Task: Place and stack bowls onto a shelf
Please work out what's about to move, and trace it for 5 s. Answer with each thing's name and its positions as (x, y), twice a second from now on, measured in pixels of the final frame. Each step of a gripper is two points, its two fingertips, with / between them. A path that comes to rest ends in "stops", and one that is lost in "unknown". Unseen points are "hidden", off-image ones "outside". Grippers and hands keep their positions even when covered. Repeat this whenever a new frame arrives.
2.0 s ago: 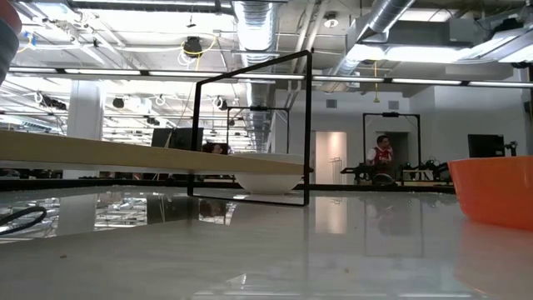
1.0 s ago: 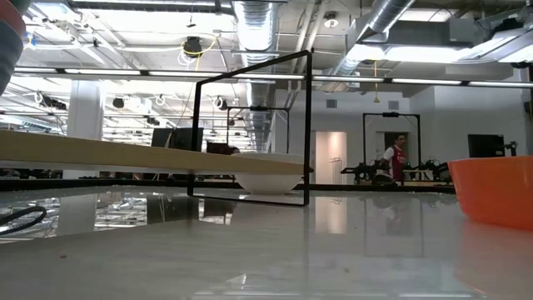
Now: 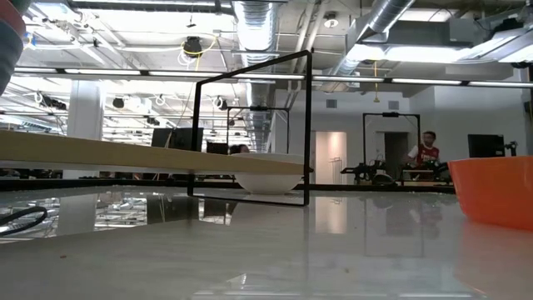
white bowl: (268, 173) (268, 173) (268, 173) (268, 173) (268, 173) (268, 173) (278, 137) (289, 102) (295, 80) hidden hidden
right gripper: outside outside outside outside outside (279, 108)/(286, 103) (286, 96)/(292, 92) (293, 84)/(298, 82) (297, 77)/(301, 75) outside outside

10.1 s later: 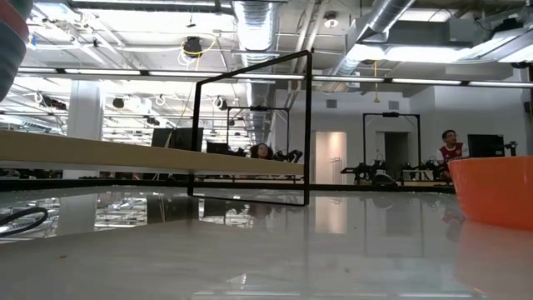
right gripper: outside outside outside outside outside outside (397, 51)/(402, 50) (430, 70)/(438, 74) (486, 103)/(498, 113) outside outside

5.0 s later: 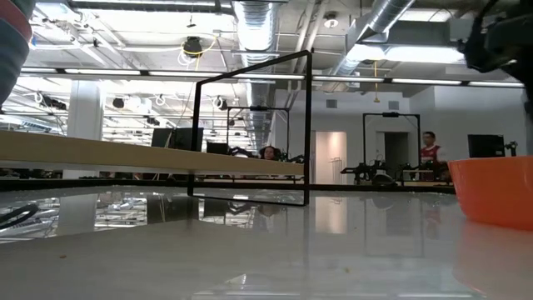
orange plastic bowl: (523, 192) (523, 192) (523, 192) (523, 192) (523, 192) (502, 192) (468, 193) (419, 192) (379, 191) stops

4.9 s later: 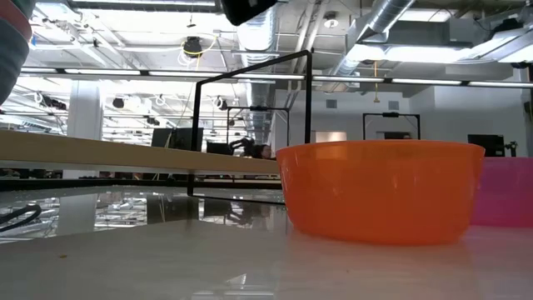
orange plastic bowl: (379, 191) (379, 191) (379, 191) (379, 191) (381, 191) (384, 191) hidden hidden hidden (179, 122) (168, 115)
left gripper: outside (321, 15)/(326, 0) (331, 80)/(347, 53) (331, 142)/(357, 121) (324, 170)/(345, 163) (318, 172)/(326, 171) outside outside outside (157, 117)/(162, 115) (152, 110)/(158, 108)

